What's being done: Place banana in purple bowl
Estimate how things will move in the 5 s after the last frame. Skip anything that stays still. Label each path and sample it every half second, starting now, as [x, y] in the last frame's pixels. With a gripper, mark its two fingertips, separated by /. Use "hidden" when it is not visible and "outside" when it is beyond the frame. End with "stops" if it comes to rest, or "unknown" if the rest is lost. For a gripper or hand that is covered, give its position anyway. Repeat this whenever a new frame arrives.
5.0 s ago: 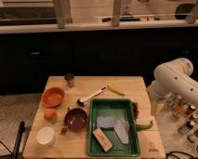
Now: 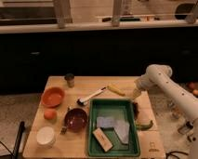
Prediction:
robot's right gripper: [132, 100]/[135, 84] [130, 100]/[134, 85] [129, 100]/[133, 85] [128, 100]/[132, 85] [127, 100]/[131, 86] [126, 100]/[131, 86] [127, 100]/[132, 86] [124, 101]/[128, 86] [122, 100]/[125, 85] [120, 100]/[122, 85] [118, 101]/[118, 86]

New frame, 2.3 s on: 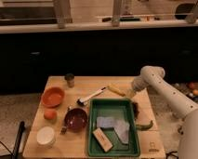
yellow banana: [116, 91] [116, 91] [116, 91] [116, 91] [116, 91] [116, 91] [116, 91] [115, 91] [113, 91] [112, 91] [111, 91]
robot's right gripper: [127, 100]/[131, 86] [127, 100]/[132, 86] [125, 101]/[129, 86] [123, 100]/[126, 85] [121, 100]/[123, 85] [119, 101]/[119, 86] [116, 99]/[117, 89] [117, 95]/[117, 93] [121, 91]/[121, 90] [122, 88]/[122, 87] [119, 87]/[120, 86]

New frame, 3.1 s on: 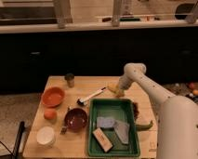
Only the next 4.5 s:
yellow banana: [116, 91] [115, 91] [113, 91] [112, 91] [110, 91] [109, 91] [108, 92] [106, 92] [105, 92] [103, 92]
robot's right gripper: [116, 99]/[117, 90] [118, 94]/[118, 93] [121, 90]/[121, 89] [122, 88]/[122, 87] [119, 87]/[119, 86] [117, 87]/[117, 86] [113, 89]/[113, 88] [109, 90]/[109, 89] [107, 91]/[107, 90] [105, 93]/[105, 92]

